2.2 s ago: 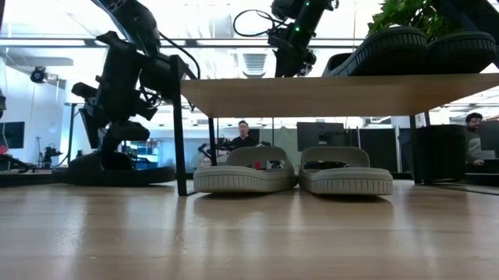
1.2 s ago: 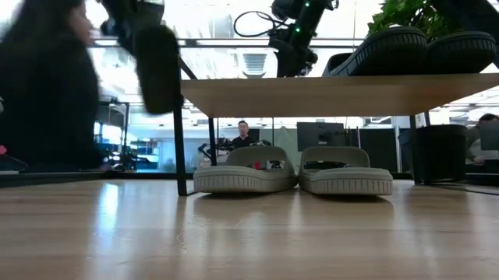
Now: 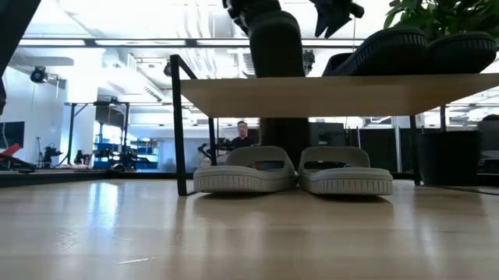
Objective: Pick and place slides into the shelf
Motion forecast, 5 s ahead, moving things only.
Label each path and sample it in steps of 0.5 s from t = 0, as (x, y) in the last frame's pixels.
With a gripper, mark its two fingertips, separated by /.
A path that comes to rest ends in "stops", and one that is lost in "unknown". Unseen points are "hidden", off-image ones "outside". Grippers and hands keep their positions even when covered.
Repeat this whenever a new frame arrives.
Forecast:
black slide sandal: (277, 51) (285, 57) (290, 59) (288, 57) (294, 67) (295, 66) (301, 64) (305, 63) (308, 63) stops
black slide sandal: (376, 54) (376, 54) (376, 54) (377, 54) (378, 54) (379, 54) (380, 54) (384, 54) (389, 53) (395, 53) (395, 53)
black slide sandal: (451, 55) (451, 55) (451, 55) (452, 55) (453, 55) (453, 55) (453, 55) (457, 55) (463, 54) (468, 54) (468, 54)
robot's left gripper: (262, 48)/(262, 48) (268, 63)/(268, 63) (275, 64)/(275, 64) (250, 48)/(252, 49) (266, 60)/(268, 60) (239, 55)/(242, 54) (253, 84)/(256, 82) (254, 80)/(257, 79) (219, 84)/(221, 83) (205, 138)/(214, 129) (212, 156)/(222, 143)
robot's right gripper: (317, 38)/(325, 39) (309, 33)/(315, 35) (311, 20)/(316, 24) (316, 23)/(322, 24) (317, 24)/(324, 25) (318, 25)/(324, 26) (319, 26)/(325, 27) (319, 26)/(325, 27) (319, 26)/(325, 27) (314, 29)/(321, 31) (308, 41)/(316, 43)

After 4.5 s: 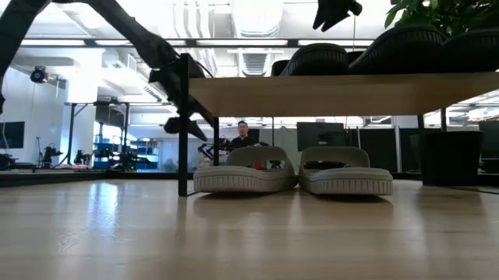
black slide sandal: hidden hidden hidden hidden hidden (230, 116) (238, 55) (246, 42) (250, 44) (252, 40) (250, 37)
robot's left gripper: (205, 138)/(214, 129) (212, 156)/(222, 143) (220, 165)/(229, 151) (231, 160)/(236, 151) (235, 150)/(236, 147) (222, 92)/(223, 90) (233, 28)/(233, 30) outside/(242, 2) (250, 35)/(250, 39) (250, 22)/(250, 26) (248, 15)/(248, 19)
robot's right gripper: (314, 29)/(321, 31) (308, 41)/(316, 43) (308, 44)/(316, 45) (309, 44)/(317, 45) (310, 45)/(318, 47) (313, 48)/(321, 49) (313, 47)/(320, 48) (317, 47)/(323, 48) (320, 40)/(327, 41) stops

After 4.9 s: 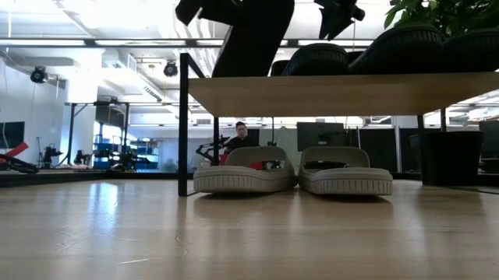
black slide sandal: (311, 62) (302, 62) (282, 63) (274, 64) (267, 65) (262, 65) (257, 65) stops
black slide sandal: (253, 36) (239, 40) (218, 47) (213, 45) (206, 45) (202, 45) (197, 53) (194, 57) (194, 57) (194, 57) (186, 62)
black slide sandal: (395, 53) (383, 52) (355, 53) (342, 56) (334, 55) (328, 56) stops
black slide sandal: (468, 54) (454, 54) (423, 56) (409, 59) (403, 59) (396, 59) stops
wooden shelf with black metal legs: (350, 108) (338, 108) (313, 109) (300, 110) (293, 109) (286, 109) (283, 110) stops
robot's left gripper: (248, 19)/(248, 23) (229, 39)/(229, 40) (201, 64)/(203, 51) (203, 48)/(205, 34) (191, 54)/(193, 39) (183, 58)/(182, 48) (184, 60)/(188, 45) (176, 37)/(175, 2) outside (216, 30)/(216, 29) (167, 68)/(167, 68)

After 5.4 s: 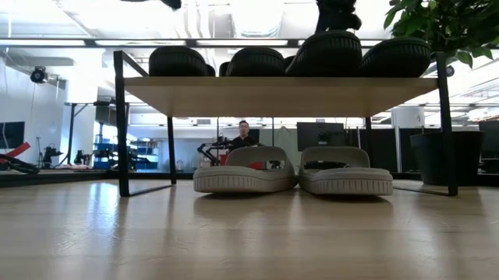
black slide sandal: (255, 65) (255, 65) (255, 65) (255, 65) (255, 65) (255, 65) (255, 65) (250, 63) (235, 61) stops
green plant in black pot: (447, 89) (432, 87) (434, 87) (440, 88) (442, 88) (441, 88) (437, 87) (435, 87) (438, 87) (446, 89) (447, 89)
robot's left gripper: (177, 10)/(177, 9) (144, 18)/(144, 18) (140, 37)/(140, 36) (140, 50)/(141, 49) (148, 50)/(149, 49) (155, 48)/(155, 47) (161, 67)/(161, 67) (157, 61)/(158, 60) (158, 61)/(159, 60) (178, 33)/(178, 32) (182, 24)/(182, 23)
robot's right gripper: (315, 39)/(322, 44) (282, 79)/(285, 81) (290, 67)/(290, 67) (310, 13)/(311, 14) outside (268, 25)/(268, 26) (263, 94)/(264, 95) (260, 92)/(260, 93) (269, 92)/(269, 92) (283, 53)/(283, 53) (327, 23)/(326, 24)

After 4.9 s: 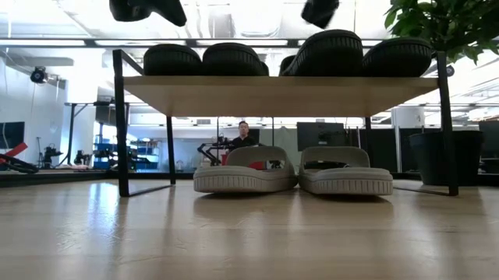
black slide sandal: (323, 55) (323, 55) (323, 55) (331, 48) (331, 48) (331, 48) (317, 60) stops
robot's left gripper: (182, 24)/(183, 24) (181, 27)/(182, 26) (182, 29)/(182, 29) (179, 31)/(179, 31) (177, 30)/(177, 29) (177, 32)/(177, 31) (175, 33)/(175, 32) (175, 32)/(175, 32) (176, 32)/(176, 32) (176, 32)/(176, 31) (160, 1)/outside
robot's right gripper: (307, 23)/(306, 24) (359, 28)/(357, 29) (341, 32)/(340, 33) (335, 28)/(335, 30) outside outside (332, 49)/(332, 50) (377, 22)/(376, 24) (422, 41)/(420, 42) (398, 37)/(396, 38) outside

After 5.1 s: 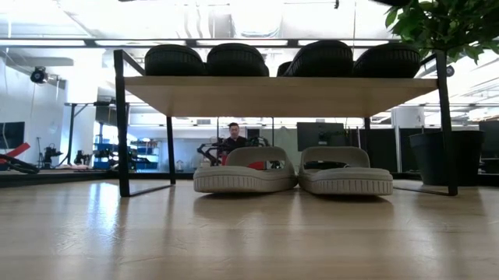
black slide sandal: (237, 62) (237, 62) (236, 65) (235, 68) (234, 68) (238, 69) (243, 70) stops
black slide sandal: (175, 62) (175, 62) (176, 65) (176, 68) (176, 68) (180, 69) (186, 70) (187, 70) (187, 70) hidden hidden
black slide sandal: (317, 61) (317, 61) (311, 63) (306, 66) (303, 67) (306, 68) (310, 69) stops
black slide sandal: (385, 62) (385, 62) (379, 65) (372, 68) (370, 69) (372, 70) (376, 71) stops
beige slide sandal: (246, 171) (246, 171) (246, 171) (246, 171) (246, 171) (246, 171) (246, 171) (246, 171) (246, 171) (259, 171) (267, 172)
beige slide sandal: (345, 173) (345, 173) (340, 172) (335, 171) stops
robot's left gripper: outside outside outside (67, 41)/(66, 40) (98, 58)/(97, 57) (157, 135)/(157, 135) (177, 144)/(177, 144) (171, 156)/(171, 156) (186, 183)/(186, 183) (201, 188)/(201, 188) (229, 181)/(229, 181)
robot's right gripper: outside (420, 101)/(416, 102) (377, 210)/(375, 208) (329, 190)/(328, 189) (315, 131)/(314, 131) (313, 74)/(311, 74) (346, 28)/(344, 29) outside outside outside outside

